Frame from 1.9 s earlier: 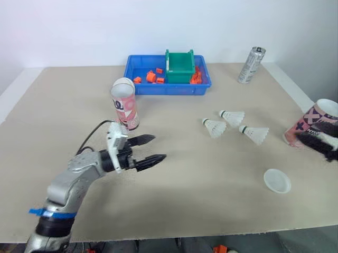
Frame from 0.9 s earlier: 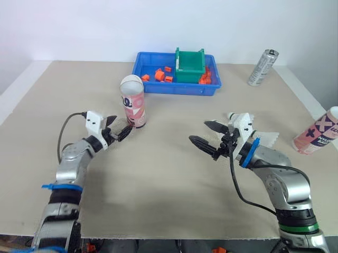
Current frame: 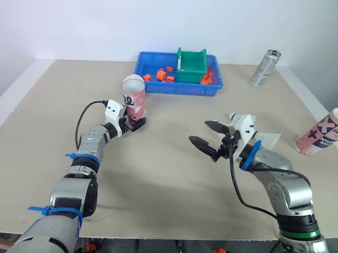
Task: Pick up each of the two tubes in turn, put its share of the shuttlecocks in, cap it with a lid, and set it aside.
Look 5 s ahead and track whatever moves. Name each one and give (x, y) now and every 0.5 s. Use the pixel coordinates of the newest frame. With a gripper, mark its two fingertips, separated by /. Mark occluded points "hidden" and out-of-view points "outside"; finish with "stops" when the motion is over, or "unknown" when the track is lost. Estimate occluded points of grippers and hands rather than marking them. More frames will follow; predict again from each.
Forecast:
pink patterned tube: (135, 103) (133, 100) (128, 108) (125, 137) (127, 154) (128, 155) (129, 155) (132, 154) (133, 156) (134, 157) (138, 158)
white shuttlecock: (224, 130) (224, 130) (224, 130) (224, 130) (224, 130) (215, 125) (191, 120) (167, 126) (152, 141) (137, 155) (141, 156)
left gripper: (129, 110)/(146, 119) (129, 108)/(145, 115) (123, 115)/(134, 127) (118, 137)/(120, 158) (121, 152)/(119, 174) (122, 152)/(119, 174) (123, 152)/(121, 174) (125, 152)/(123, 174) (126, 153)/(124, 175) (128, 154)/(125, 177) (132, 153)/(127, 176)
right gripper: (204, 122)/(189, 138) (206, 121)/(190, 137) (215, 125)/(198, 140) (226, 132)/(208, 144) (226, 132)/(210, 137) (216, 129)/(206, 130) (200, 125)/(190, 129) (190, 125)/(180, 133) (212, 115)/(201, 128) (237, 109)/(227, 124) (295, 143)/(279, 152)

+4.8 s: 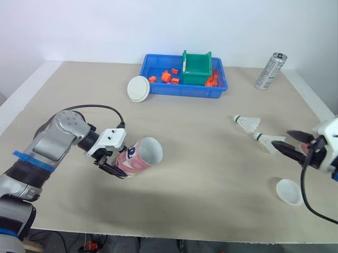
white shuttlecock: (270, 142) (269, 140) (271, 134) (273, 123) (207, 129) (171, 139) (156, 147) (149, 156) stops
right gripper: (286, 132)/(271, 142) (284, 143)/(269, 151) (277, 139)/(265, 145) (278, 132)/(269, 134) (222, 132)/(213, 138) (187, 138)/(182, 147) (175, 133)/(178, 145) (213, 116)/(210, 131) (225, 119)/(219, 130) (237, 123)/(228, 129) (246, 124)/(235, 127)

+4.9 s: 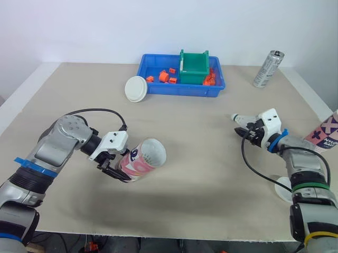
pink patterned tube: (142, 160) (142, 160) (143, 160) (144, 160) (144, 160) (144, 160) (140, 160) (144, 158) (154, 155) (167, 158) (181, 161)
white shuttlecock: (143, 160) (143, 160) (144, 160) (144, 159) (144, 159) (144, 160) (138, 163) (140, 163) (150, 160) (164, 164) (178, 167)
white shuttlecock: (148, 157) (148, 157) (149, 156) (149, 156) (148, 157) (148, 157) (142, 159) (144, 158) (154, 155) (167, 158) (181, 161)
white shuttlecock: (245, 121) (240, 114) (192, 134) (166, 142) (153, 152) (152, 153) (146, 155) (148, 152) (158, 148) (170, 151) (183, 154)
left gripper: (135, 157)/(131, 179) (135, 157)/(132, 179) (136, 156)/(133, 179) (137, 156)/(133, 179) (137, 156)/(133, 179) (137, 156)/(133, 179) (134, 156)/(131, 179) (138, 155)/(137, 178) (148, 154)/(149, 176) (163, 157)/(166, 179) (178, 161)/(183, 182)
right gripper: (246, 125)/(234, 129) (244, 119)/(236, 120) (204, 135)/(195, 144) (178, 135)/(174, 149) (161, 130)/(171, 154) (153, 146)/(157, 155) (144, 154)/(146, 157) (158, 139)/(160, 142) (190, 121)/(192, 127) (235, 139)/(237, 150) (280, 156)/(281, 174)

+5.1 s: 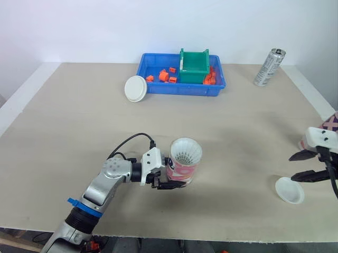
pink patterned tube: (183, 162) (183, 161) (182, 159) (183, 157) (185, 156) (186, 156) (186, 156) (185, 155) (185, 155) (183, 155) (180, 154)
translucent white lid: (289, 190) (289, 189) (287, 185) (257, 153) (213, 137) (194, 142) (193, 144) (190, 143) (189, 143) (187, 142) (183, 142)
left gripper: (181, 161)/(186, 183) (181, 161)/(186, 182) (179, 159)/(184, 181) (180, 157)/(184, 179) (181, 156)/(183, 177) (181, 155)/(183, 177) (182, 155)/(184, 177) (181, 155)/(183, 177) (181, 155)/(183, 177) (179, 155)/(182, 176) (177, 154)/(180, 176)
right gripper: (289, 160)/(290, 179) (282, 165)/(283, 182) (282, 171)/(281, 177) (254, 137)/(253, 141) (205, 120)/(206, 124) (184, 127)/(186, 130) (182, 130)/(184, 134) (169, 125)/(187, 146) (175, 91)/(186, 118) (181, 132)/(184, 140) (178, 141)/(181, 144)

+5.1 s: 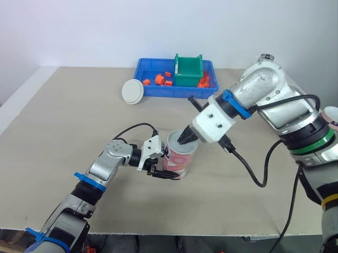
pink patterned tube: (180, 154) (180, 154) (178, 153) (176, 152) (174, 152) (171, 152) (169, 151) (183, 136) (244, 118) (277, 118) (280, 121)
translucent white lid: (183, 142) (182, 141) (180, 140) (177, 140) (176, 139) (172, 139) (170, 138) (186, 122) (255, 102) (291, 101) (296, 105)
left gripper: (177, 154)/(180, 176) (172, 152)/(175, 174) (158, 147)/(160, 170) (142, 141)/(143, 164) (124, 134)/(124, 157) (121, 144)/(123, 172) (125, 148)/(127, 176) (138, 144)/(138, 173) (168, 128)/(173, 152) (185, 118)/(193, 141) (187, 118)/(194, 141)
right gripper: (177, 141)/(180, 144) (194, 121)/(194, 130) (205, 126)/(202, 144) (211, 133)/(205, 158) (190, 143)/(185, 168) (176, 144)/(171, 170) (170, 145)/(163, 170) (182, 134)/(173, 152) (244, 117)/(230, 128) (278, 116)/(259, 124) (277, 137)/(257, 141)

